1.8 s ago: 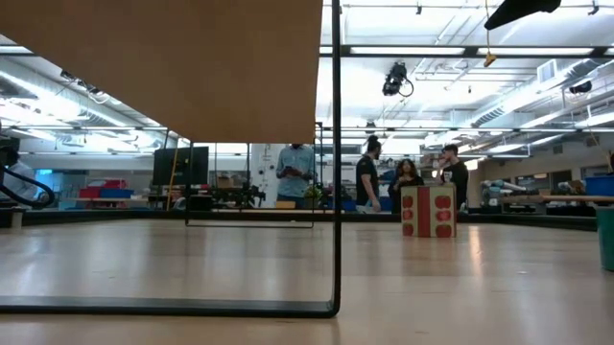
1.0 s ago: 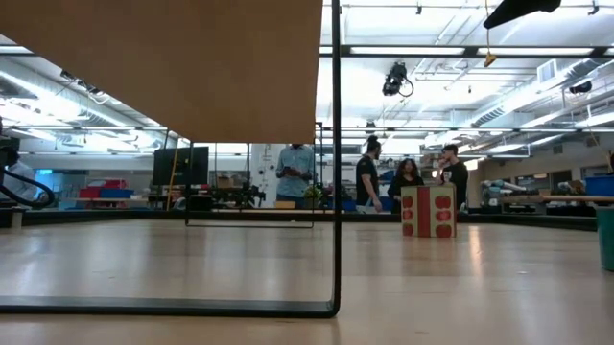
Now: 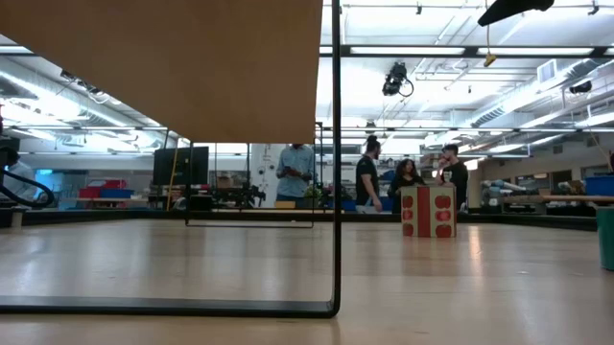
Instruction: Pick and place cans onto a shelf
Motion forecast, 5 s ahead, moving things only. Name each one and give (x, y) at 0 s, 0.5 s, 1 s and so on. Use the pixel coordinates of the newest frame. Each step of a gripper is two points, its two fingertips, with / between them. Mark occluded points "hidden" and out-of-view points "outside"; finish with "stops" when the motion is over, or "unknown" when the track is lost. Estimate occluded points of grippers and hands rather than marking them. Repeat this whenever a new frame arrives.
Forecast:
robot's left gripper: (223, 35)/(224, 33) (232, 20)/(234, 11) (250, 37)/(252, 30) (246, 53)/(245, 42) (237, 58)/(231, 47) (231, 68)/(220, 52) (231, 71)/(222, 60) (229, 71)/(222, 62) (228, 73)/(223, 66) (228, 72)/(224, 65) (261, 51)/(260, 44)

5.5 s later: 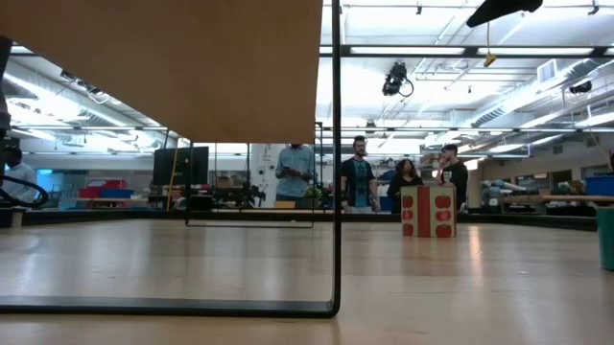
robot's left gripper: (282, 83)/(282, 79) (268, 90)/(266, 87) (262, 91)/(261, 88) (273, 82)/(271, 76) (259, 78)/(255, 71) (272, 80)/(270, 76) (262, 90)/(262, 87) (254, 93)/(254, 91) (291, 67)/(290, 57) outside outside
robot's right gripper: outside/(468, 26) outside/(468, 26) outside/(468, 26) outside/(468, 26) outside/(467, 27) outside/(464, 24) outside/(463, 24) outside/(463, 24) outside/(465, 25) outside/(473, 33) outside/(532, 49)

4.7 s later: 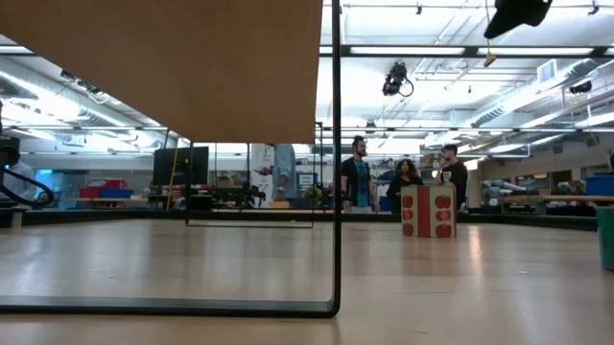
robot's right gripper: outside/(489, 38) outside/(586, 56) outside outside outside outside outside (590, 166)/(550, 167) (495, 129)/(484, 140) (570, 50)/(550, 77) outside

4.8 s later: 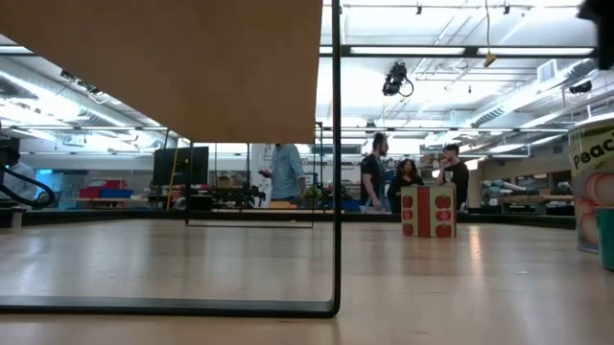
peaches can: (608, 185) (608, 185) (586, 186) (514, 188) (446, 189) (421, 190) stops
robot's left gripper: outside outside outside outside outside outside outside outside (422, 29)/(431, 12) (460, 50)/(472, 32) (454, 96)/(462, 87)
robot's right gripper: outside/(610, 66) outside outside (561, 191)/(547, 195) (474, 180)/(475, 189) (496, 160)/(493, 177) (507, 82)/(508, 117) (496, 20)/(497, 71) outside/(486, 23) (486, 20)/(495, 57) (488, 48)/(505, 74)

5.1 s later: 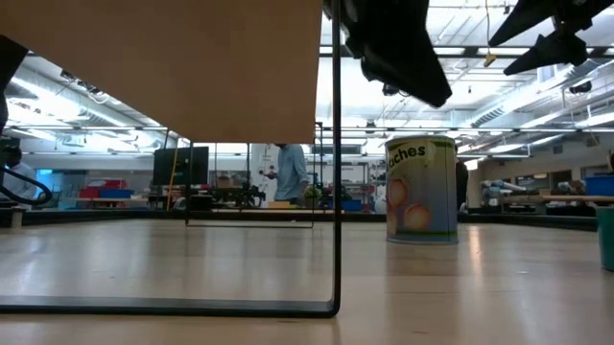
peaches can: (421, 190) (421, 190) (421, 190) (413, 190) (391, 157) (406, 61) hidden hidden hidden hidden hidden
robot's left gripper: (440, 112)/(446, 105) (424, 149)/(428, 147) (422, 152)/(426, 152) (421, 150)/(421, 150) (401, 117)/(401, 117) (405, 20)/(405, 20) outside outside outside outside (232, 10)/(234, 9)
robot's right gripper: (488, 48)/(504, 74) (483, 45)/(500, 72) (482, 45)/(499, 73) (482, 44)/(498, 72) (482, 45)/(498, 72) (482, 44)/(498, 72) (480, 42)/(497, 71) (476, 40)/(493, 70) (462, 19)/(475, 54) (476, 6)/(470, 44) outside/(469, 40)

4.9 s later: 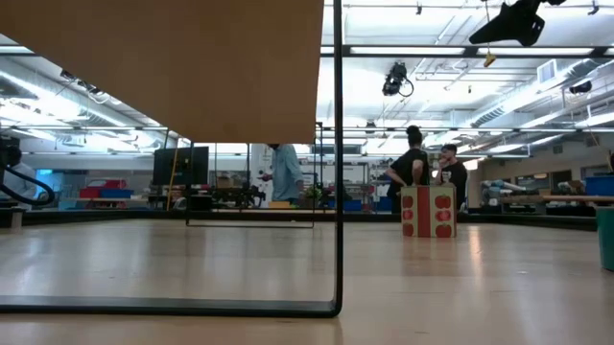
robot's left gripper: (231, 7)/(231, 7) (231, 15)/(241, 10) (218, 4)/outside (227, 18)/(231, 13) (239, 32)/(242, 30) (254, 28)/(255, 27) (248, 27)/(257, 17) (254, 2)/outside (208, 22)/(216, 16) (176, 61)/(185, 59) (153, 90)/(163, 90)
robot's right gripper: (478, 2)/(470, 43) outside/(469, 40) outside/(468, 40) outside/(468, 40) outside/(468, 40) outside/(469, 40) outside/(469, 40) outside/(468, 39) outside/(464, 37) stops

